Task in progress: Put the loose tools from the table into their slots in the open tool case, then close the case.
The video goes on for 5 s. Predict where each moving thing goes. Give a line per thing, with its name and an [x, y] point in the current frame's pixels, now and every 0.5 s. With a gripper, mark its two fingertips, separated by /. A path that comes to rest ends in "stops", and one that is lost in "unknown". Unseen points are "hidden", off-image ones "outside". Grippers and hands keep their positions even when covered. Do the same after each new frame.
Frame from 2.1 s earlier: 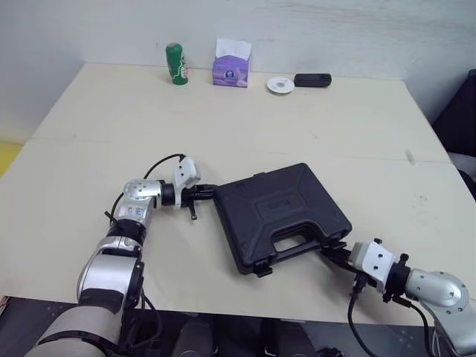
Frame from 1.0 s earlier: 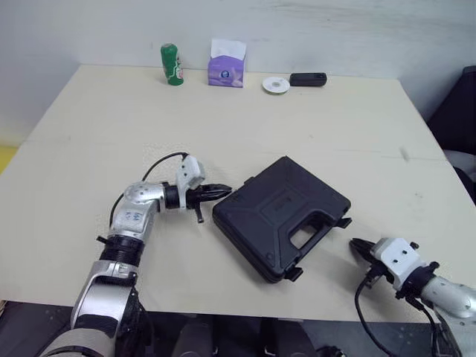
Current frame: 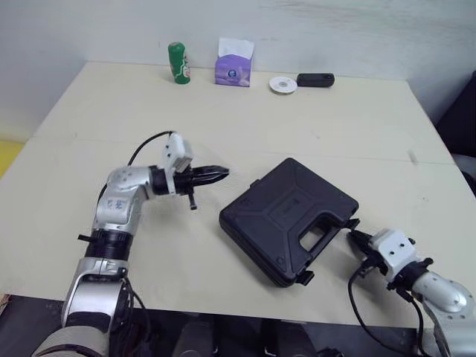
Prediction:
left gripper: [228, 170]/[228, 173] [320, 198]/[318, 201] [342, 202]/[340, 205] [337, 199]/[335, 202] [333, 199]/[330, 203] [331, 200]/[328, 203] [328, 201]/[326, 205] [328, 201]/[326, 205] [335, 204]/[333, 207] [322, 219]/[320, 223] [299, 247]/[297, 251]
right gripper: [347, 234]/[350, 231] [359, 236]/[362, 234] [359, 238]/[363, 236] [356, 235]/[360, 233] [347, 228]/[350, 225] [342, 225]/[345, 222] [340, 224]/[343, 221] [341, 222]/[343, 219] [347, 226]/[350, 223] [348, 249]/[350, 245] [328, 287]/[331, 283]

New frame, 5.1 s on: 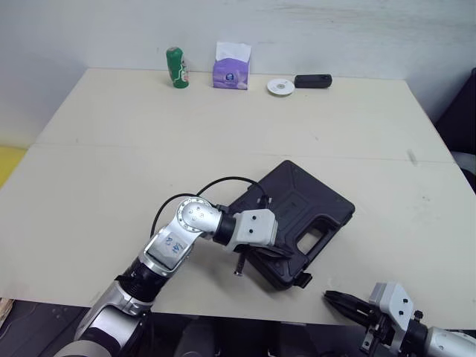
left gripper: [295, 253]/[292, 257] [294, 255]/[291, 259] [293, 258]/[291, 262] [292, 260]/[290, 263] [292, 260]/[290, 263] [292, 260]/[290, 263] [293, 260]/[290, 263] [281, 245]/[278, 249] [229, 212]/[232, 229] [148, 202]/[163, 234] [100, 210]/[121, 236]
right gripper: [324, 295]/[326, 292] [315, 289]/[317, 285] [307, 283]/[309, 279] [301, 281]/[303, 278] [298, 287]/[300, 283] [297, 284]/[299, 280] [294, 283]/[297, 279] [309, 281]/[311, 277] [357, 267]/[363, 254] [409, 240]/[427, 210] [436, 227]/[461, 193]

